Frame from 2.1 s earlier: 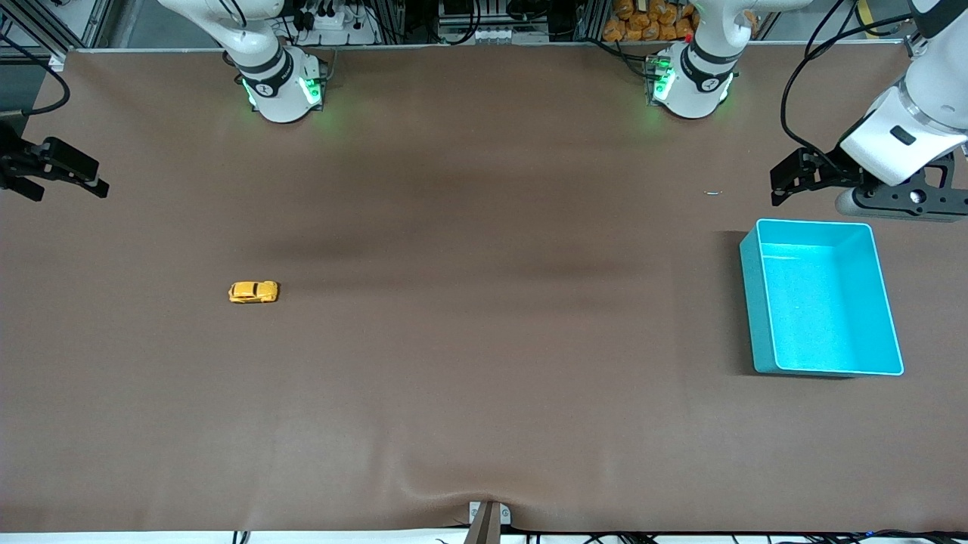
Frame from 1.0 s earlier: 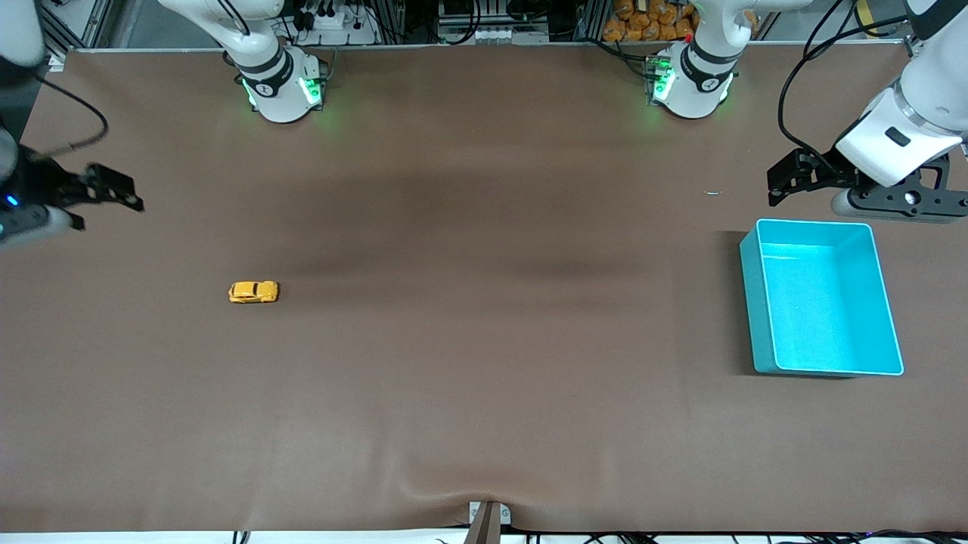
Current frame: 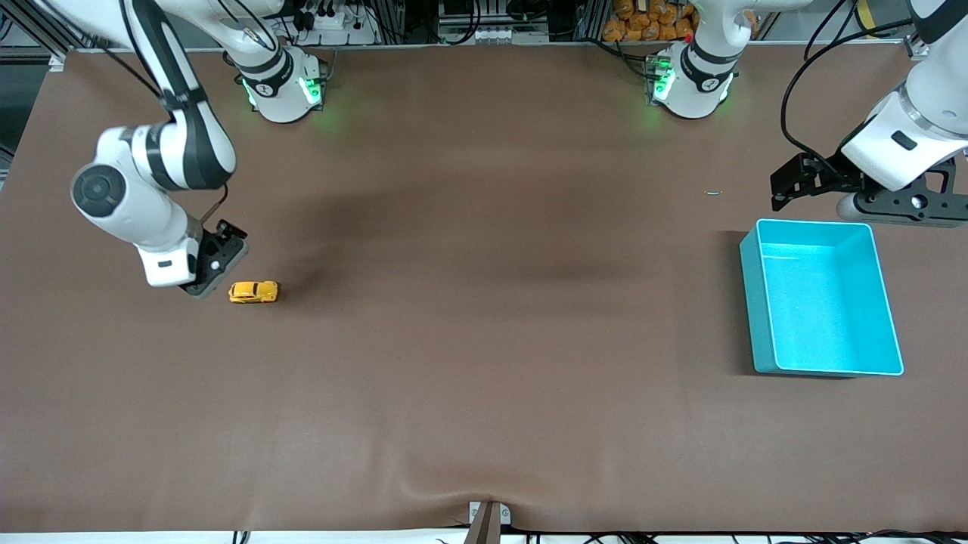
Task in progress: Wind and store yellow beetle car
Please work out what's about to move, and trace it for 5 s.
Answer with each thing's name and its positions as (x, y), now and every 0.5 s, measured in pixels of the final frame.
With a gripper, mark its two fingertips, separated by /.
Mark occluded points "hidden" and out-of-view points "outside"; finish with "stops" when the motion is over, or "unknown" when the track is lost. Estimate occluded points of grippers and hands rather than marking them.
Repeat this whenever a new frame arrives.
yellow beetle toy car: (254, 292) (254, 292) (254, 292) (253, 292) (249, 293) (245, 294) (235, 294) (222, 294) (207, 293) (193, 293) (205, 293)
robot's right gripper: (212, 286)/(241, 253) (233, 313)/(248, 277) (245, 310)/(253, 279) (249, 304)/(253, 282) (250, 301)/(253, 285) (244, 300)/(247, 285) (234, 300)/(237, 285) (221, 300)/(224, 284) (203, 299)/(207, 283) (189, 299)/(192, 283) (181, 304)/(187, 278)

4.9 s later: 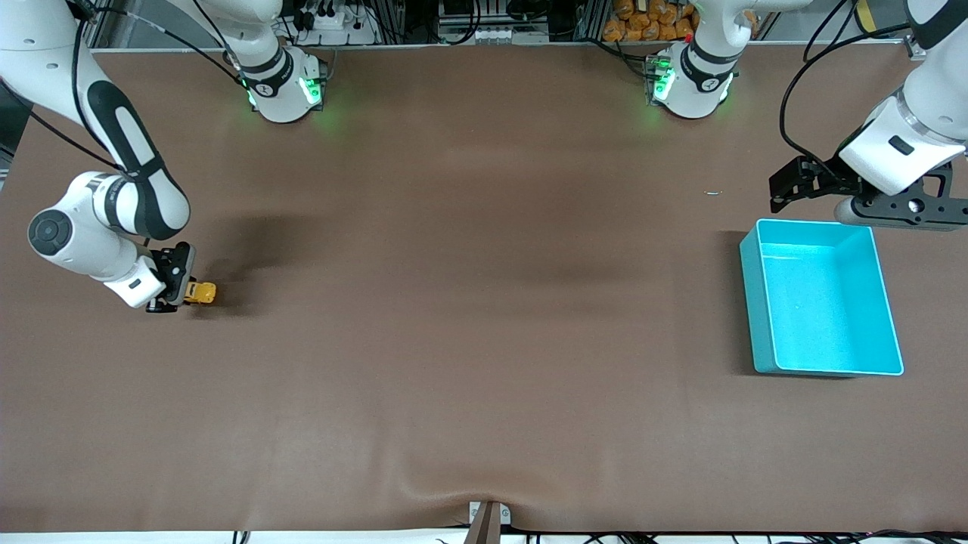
yellow beetle toy car: (192, 293) (267, 295) (436, 295) (592, 286) (688, 278) (718, 274) stops
robot's left gripper: (776, 206)/(839, 211) (777, 206)/(839, 211) (777, 206)/(839, 211) (777, 206)/(839, 211) (777, 206)/(839, 212) (776, 206)/(839, 211) (775, 211)/(837, 216) (763, 240)/(817, 231) (729, 248)/(773, 229) (711, 254)/(744, 228) (708, 271)/(728, 237)
robot's right gripper: (184, 302)/(189, 281) (142, 302)/(150, 267) (138, 299)/(147, 265) (136, 298)/(145, 264) (98, 310)/(122, 270) (62, 269)/(109, 238) (38, 239)/(93, 225) (42, 203)/(103, 198) (58, 193)/(120, 191) stops

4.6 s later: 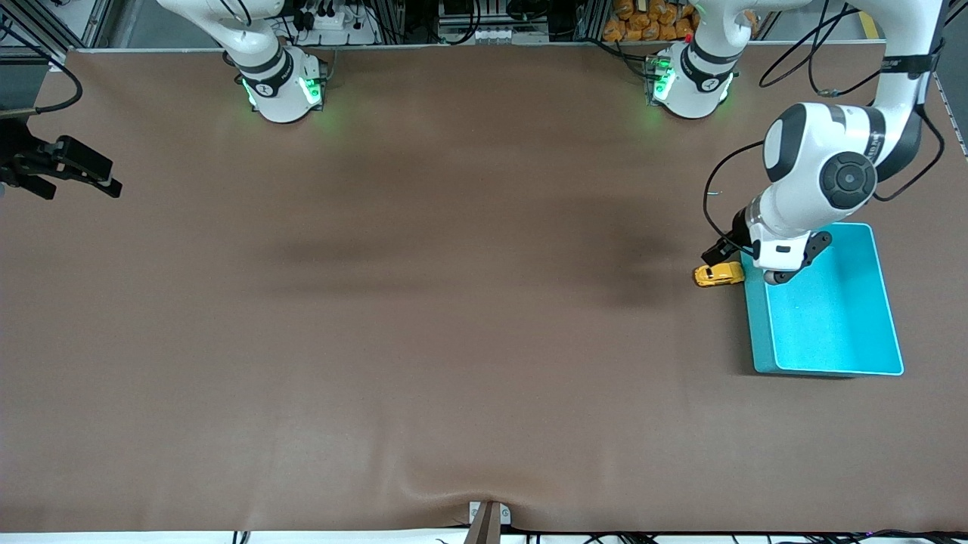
yellow beetle toy car: (718, 274) (718, 274) (718, 274) (718, 274) (718, 274) (718, 274) (718, 276) (712, 281) (697, 289) (721, 299) (759, 309)
robot's left gripper: (708, 256)/(739, 229) (709, 276)/(726, 242) (728, 288)/(739, 253) (723, 287)/(732, 251) (714, 290)/(717, 253) (714, 294)/(715, 258) (715, 295)/(715, 262) (711, 291)/(711, 273) (687, 295)/(694, 279) (706, 303)/(720, 289) (746, 314)/(763, 302)

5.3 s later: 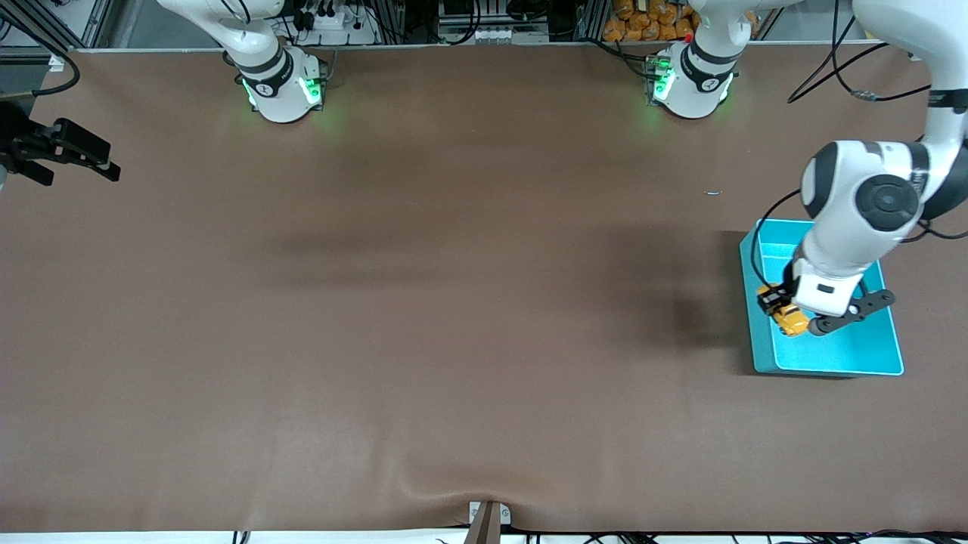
yellow beetle toy car: (783, 311) (825, 305) (833, 308) (822, 307) (813, 310) (804, 313) stops
robot's left gripper: (769, 311)/(790, 301) (809, 303)/(832, 298) (817, 306)/(839, 304) (808, 304)/(829, 302) (799, 309)/(820, 307) (791, 310)/(811, 309) (792, 309)/(812, 308) (794, 308)/(817, 308) (795, 316)/(837, 315) (821, 313)/(870, 312) (800, 285)/(855, 285)

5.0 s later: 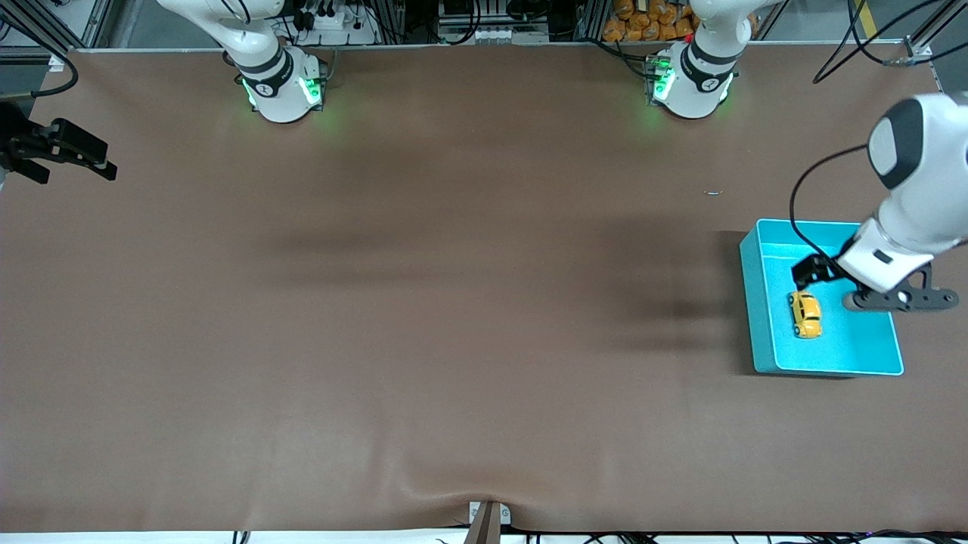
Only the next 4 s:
robot's left gripper: (801, 287)/(856, 287) (765, 225)/(824, 226) (779, 172)/(841, 174) (792, 165)/(857, 167) (794, 172)/(859, 173) (795, 185)/(861, 187) stops

